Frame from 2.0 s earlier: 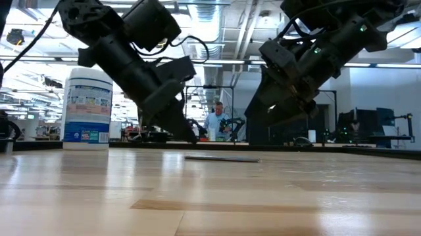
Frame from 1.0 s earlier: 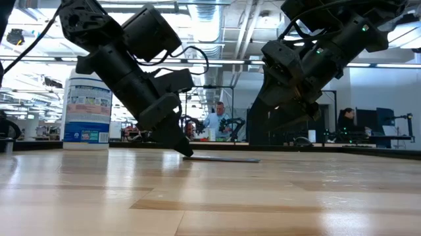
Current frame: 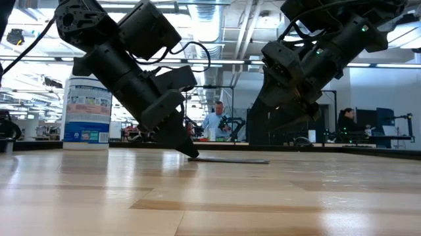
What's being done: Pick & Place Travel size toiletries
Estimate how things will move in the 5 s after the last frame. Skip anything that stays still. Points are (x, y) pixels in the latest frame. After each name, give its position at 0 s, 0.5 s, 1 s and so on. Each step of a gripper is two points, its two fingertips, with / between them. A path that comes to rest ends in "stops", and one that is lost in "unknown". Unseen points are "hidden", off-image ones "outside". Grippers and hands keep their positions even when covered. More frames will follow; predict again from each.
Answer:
black comb in clear plastic sleeve: (228, 161) (219, 159) (218, 159) (209, 159) (205, 159) (206, 158) (206, 157) stops
robot's left gripper: (185, 172)/(185, 172) (187, 155)/(187, 155) (182, 161)/(182, 161) (179, 164)/(179, 164) (181, 150)/(181, 150) (182, 151)/(182, 151) (179, 154)/(179, 154) (176, 159)/(176, 159) stops
robot's right gripper: (250, 120)/(263, 131) (250, 121)/(264, 132) (251, 122)/(264, 134) (236, 153)/(252, 168) (236, 147)/(250, 161) (234, 145)/(249, 158) (234, 144)/(248, 158) (230, 141)/(244, 154) stops

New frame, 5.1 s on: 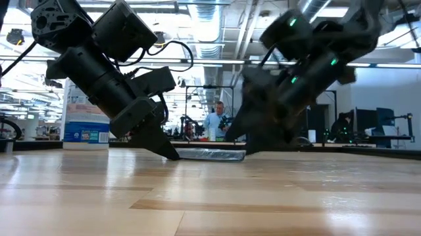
black comb in clear plastic sleeve: (207, 155) (207, 155) (206, 155) (207, 153) (214, 114) (209, 80) (209, 62) (211, 98) (196, 103) (181, 90) (175, 87)
robot's left gripper: (176, 159)/(176, 159) (175, 160)/(175, 160) (175, 160)/(175, 160) (174, 158)/(174, 158) (167, 80)/(167, 79) (138, 54)/(138, 54) (128, 43)/(128, 43) (144, 44)/(136, 33) (178, 92)/(169, 86) (177, 94)/(167, 87) (170, 101)/(166, 98)
robot's right gripper: (227, 141)/(241, 155) (195, 153)/(210, 166) (204, 156)/(216, 168) (214, 166)/(215, 167) (216, 127)/(217, 127) (202, 60)/(202, 60) (214, 78)/(214, 78) (222, 83)/(222, 83) (198, 112)/(198, 112) (190, 100)/(190, 100) (183, 95)/(183, 95)

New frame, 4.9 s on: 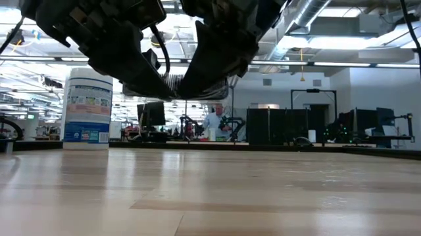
black comb in clear plastic sleeve: (176, 87) (174, 87) (150, 98) (77, 52) hidden hidden hidden hidden hidden hidden hidden
robot's left gripper: (171, 98)/(166, 95) (167, 101)/(167, 101) (143, 115)/(142, 114) (71, 52)/(70, 52) outside outside outside outside outside outside (53, 13)/outside
robot's right gripper: (184, 96)/(184, 96) (183, 95)/(183, 96) (172, 82)/(179, 90) (176, 71)/(182, 80) (173, 76)/(180, 83) (170, 73)/(178, 80) (170, 73)/(177, 80) (169, 73)/(177, 80) (169, 73)/(177, 81) (177, 81)/(183, 86) (203, 100)/(203, 101)

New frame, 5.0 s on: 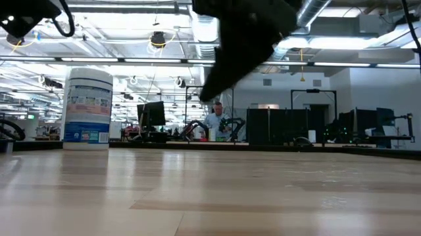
robot's left gripper: (53, 13)/outside (93, 48)/(87, 38) (109, 43)/(105, 33) (110, 41)/(106, 31) (110, 41)/(106, 31) (110, 41)/(106, 31) (110, 41)/(105, 31) (115, 42)/(111, 32) (186, 34)/(185, 30) (207, 36)/(207, 36) (147, 30)/(147, 30)
robot's right gripper: (203, 100)/(203, 101) (250, 60)/(248, 74) (292, 38)/(286, 52) (311, 39)/(301, 54) (317, 57)/(310, 68) (321, 70)/(317, 79) (330, 66)/(320, 76) (329, 66)/(320, 79) stops

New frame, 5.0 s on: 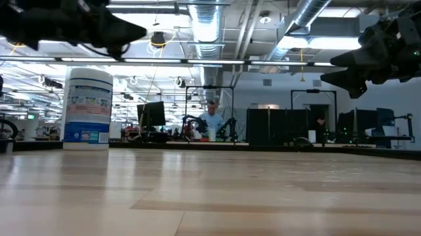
robot's left gripper: (147, 30)/(147, 30) (120, 33)/(120, 33) (118, 51)/(118, 50) (117, 68)/(117, 68) (115, 83)/(115, 83) (108, 58)/(108, 58) (108, 60)/(108, 59) (110, 71)/(109, 71) (110, 77)/(110, 77) stops

